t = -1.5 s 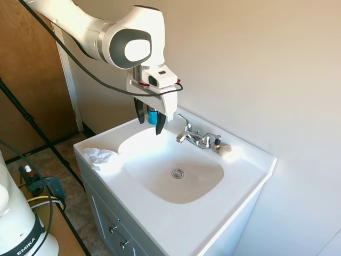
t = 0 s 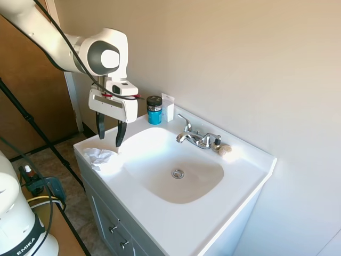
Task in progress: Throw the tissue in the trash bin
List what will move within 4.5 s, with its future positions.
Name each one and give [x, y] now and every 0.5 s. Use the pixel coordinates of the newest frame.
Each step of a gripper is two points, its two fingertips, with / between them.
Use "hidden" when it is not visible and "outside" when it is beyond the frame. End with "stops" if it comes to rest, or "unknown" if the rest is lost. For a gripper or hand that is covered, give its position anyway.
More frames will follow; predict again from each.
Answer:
crumpled white tissue: [101, 159] [100, 160] [99, 160] [101, 160] [104, 158] [105, 144] [101, 112] [101, 104] [104, 111] [105, 116]
gripper: [118, 146]/[103, 139] [116, 162]/[101, 153] [115, 166]/[101, 157] [113, 163]/[104, 158] [111, 161]/[109, 159] [112, 143]/[112, 143] [103, 108]/[103, 108] [103, 105]/[103, 105] [105, 110]/[105, 110] [109, 115]/[106, 114]

